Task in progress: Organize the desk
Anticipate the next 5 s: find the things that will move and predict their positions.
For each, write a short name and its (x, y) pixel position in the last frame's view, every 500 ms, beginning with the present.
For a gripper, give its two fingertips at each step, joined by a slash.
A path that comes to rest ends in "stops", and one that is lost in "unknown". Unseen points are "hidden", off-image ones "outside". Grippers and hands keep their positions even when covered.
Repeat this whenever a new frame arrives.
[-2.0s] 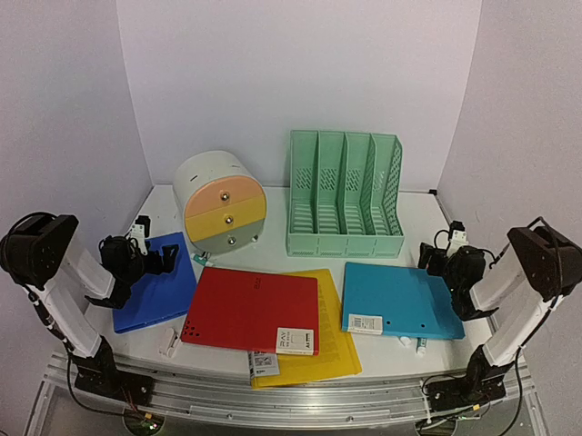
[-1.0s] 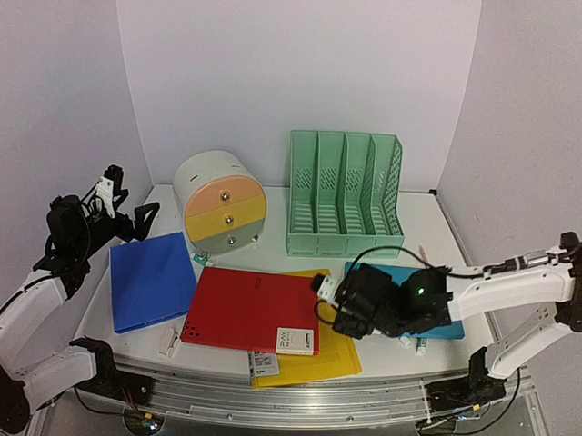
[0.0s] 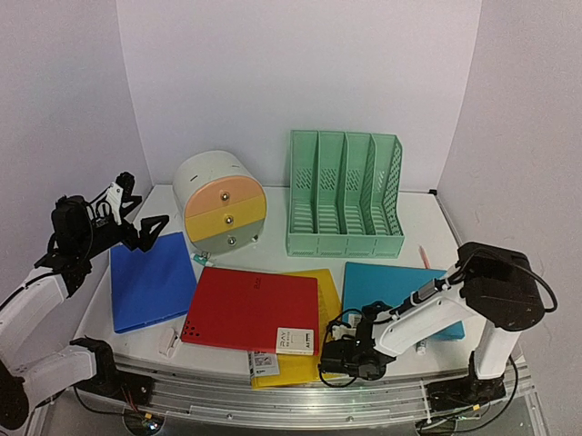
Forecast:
teal folder: (400, 300) (396, 295) (391, 284) (381, 259) (312, 236) (291, 232) (283, 223) (269, 165) (257, 149) (253, 136) (273, 140)
robot's left gripper: (140, 199)/(166, 218) (138, 196)/(165, 216) (144, 197)/(168, 221) (155, 182)/(170, 215) (227, 179)/(214, 228) (234, 202)/(224, 233) (226, 219)/(225, 221) (233, 180)/(234, 181) (230, 180)/(230, 181) (226, 170)/(226, 172) (223, 166)/(232, 201)
robot's right gripper: (377, 329)/(379, 303) (366, 320)/(368, 309) (362, 291)/(364, 285) (353, 256)/(356, 248) (285, 234)/(287, 225) (257, 232)/(258, 223) (249, 231)/(273, 192) (344, 121)/(363, 161) (300, 132)/(306, 152) (295, 117)/(296, 123) (317, 106)/(322, 111)

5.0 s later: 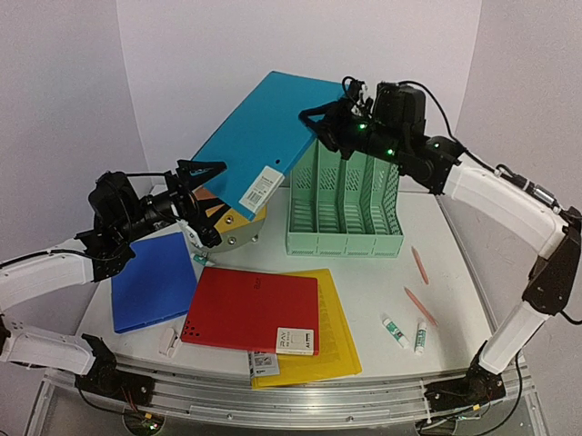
teal folder: (268, 140) (348, 140) (412, 134) (419, 100) (402, 122) (387, 149) (386, 161) (386, 173) stops
robot's left gripper: (224, 165)/(233, 198) (217, 166)/(226, 205) (219, 163)/(228, 202) (222, 163)/(230, 201) (221, 163)/(230, 201) (221, 161)/(230, 199) (220, 160)/(229, 198) (216, 175)/(223, 217) (205, 285)/(194, 324) (231, 331)/(217, 364) (223, 322)/(212, 349)
robot's right gripper: (305, 114)/(308, 120) (424, 86)/(431, 89) (411, 121)/(418, 122) (425, 91)/(433, 92) (411, 106)/(419, 107) (389, 132)/(395, 132) (387, 159)/(394, 159) (376, 168)/(408, 172) (334, 186)/(371, 188) (301, 240)/(336, 236) (302, 250)/(335, 247)

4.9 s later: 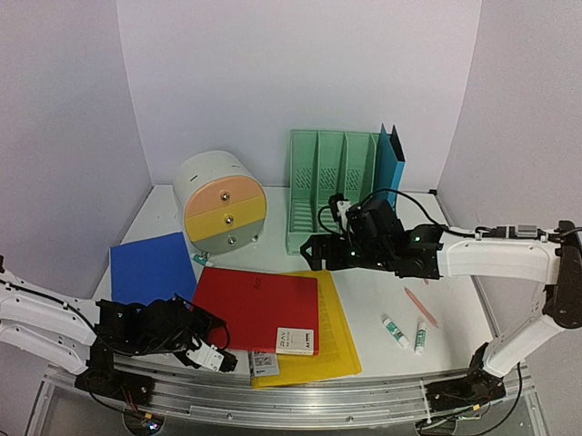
red folder: (254, 309) (256, 307) (273, 303) (290, 298) (290, 299) (288, 293) (293, 276) (297, 191) (277, 115) (276, 97) (269, 92)
robot's left gripper: (224, 322)/(213, 350) (227, 326)/(217, 345) (229, 314)/(228, 317) (246, 297)/(244, 302) (246, 298)/(245, 305) (247, 294)/(246, 301) (252, 253)/(250, 294) (193, 127)/(219, 164) (201, 120)/(219, 135) (209, 100)/(215, 113) (206, 108)/(205, 109)
robot's right gripper: (302, 250)/(335, 248) (295, 251)/(327, 248) (291, 253)/(323, 250) (256, 308)/(280, 272) (270, 332)/(286, 290) (284, 314)/(296, 288) (294, 287)/(297, 281) (320, 194)/(325, 190) (326, 118)/(329, 114) (343, 105)/(344, 100) (347, 94)/(348, 89)

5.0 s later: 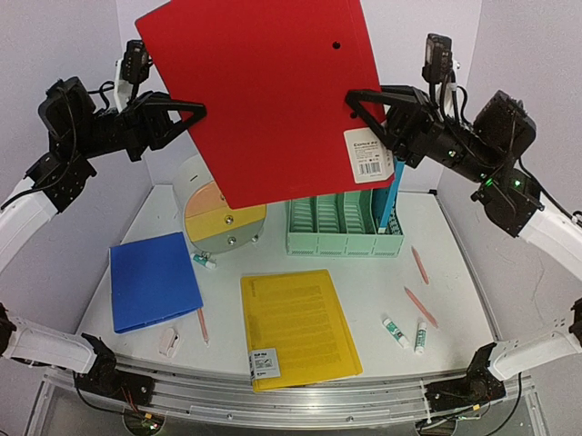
red folder: (269, 92) (275, 133) (290, 145) (368, 120) (373, 121) (361, 151) (362, 166) (361, 172) (360, 178) stops
robot's left gripper: (206, 107)/(205, 108) (217, 148)/(216, 149) (211, 128)/(217, 152) (179, 113)/(210, 139) (174, 113)/(207, 138) (171, 109)/(205, 136) (171, 112)/(205, 139) (189, 151)/(211, 176) (224, 255)/(231, 274) (260, 271)/(269, 287) (257, 276)/(268, 291)
robot's right gripper: (349, 94)/(349, 89) (318, 120)/(329, 103) (317, 128)/(320, 124) (380, 100)/(388, 101) (375, 105)/(382, 106) (362, 138)/(369, 139) (360, 157)/(366, 157) (337, 159)/(373, 158) (306, 196)/(342, 198) (320, 306)/(351, 309) (324, 314)/(355, 316)

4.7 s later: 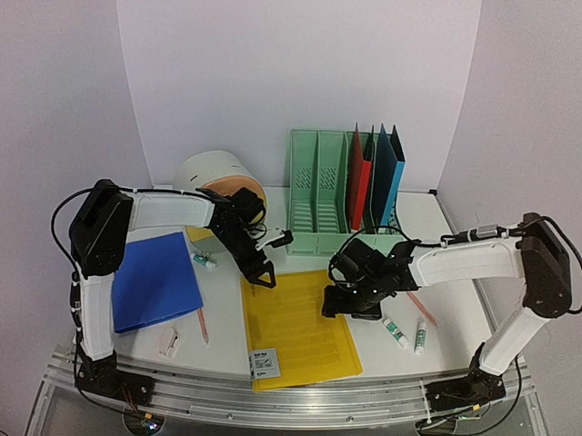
yellow folder: (297, 329) (302, 333) (308, 340) (313, 346) (313, 346) (311, 343) (307, 335) (292, 299) (293, 285) (291, 283) (295, 279)
robot's left gripper: (262, 271)/(273, 286) (254, 278)/(266, 294) (257, 294)/(261, 298) (263, 300)/(263, 300) (255, 299)/(238, 337) (294, 332)/(271, 362) (283, 335)/(280, 340) (284, 295)/(280, 302) (281, 286)/(278, 293) (275, 290)/(272, 297) (272, 285)/(270, 291)
robot's right gripper: (323, 312)/(354, 315) (322, 314)/(353, 316) (326, 326)/(356, 327) (315, 320)/(345, 320) (321, 317)/(354, 317) (314, 310)/(344, 311) (309, 305)/(338, 306) (283, 256)/(314, 246) (300, 309)/(323, 266) (302, 310)/(315, 280) (325, 293)/(325, 291)

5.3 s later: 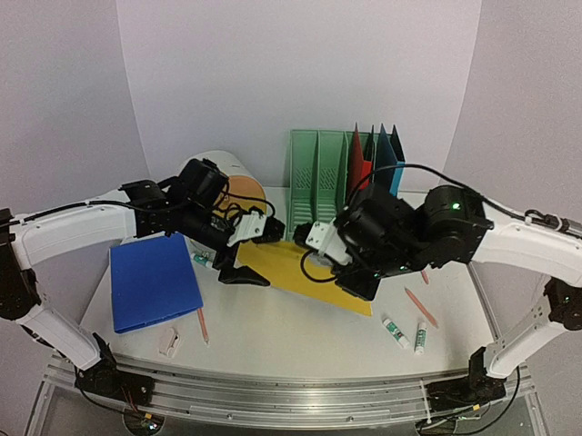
yellow folder: (307, 275) (344, 130) (298, 88) (274, 103) (250, 118) (244, 127) (243, 134) (292, 134) (346, 123) (337, 130) (334, 134)
robot's left gripper: (278, 241)/(268, 283) (206, 72)/(225, 106) (201, 95)/(206, 94) (209, 87)/(203, 83) (209, 109)/(209, 109) (204, 139)/(204, 140) (202, 136)/(202, 137) (189, 106)/(204, 133) (177, 97)/(195, 127) stops
robot's right gripper: (334, 270)/(335, 268) (391, 169)/(393, 168) (335, 111)/(336, 111) (298, 121)/(298, 120) (297, 154)/(317, 143) (300, 146)/(319, 123) (279, 136)/(280, 134) (325, 139)/(330, 138) (356, 118)/(362, 119) (335, 127)/(340, 127) (326, 153)/(331, 153)

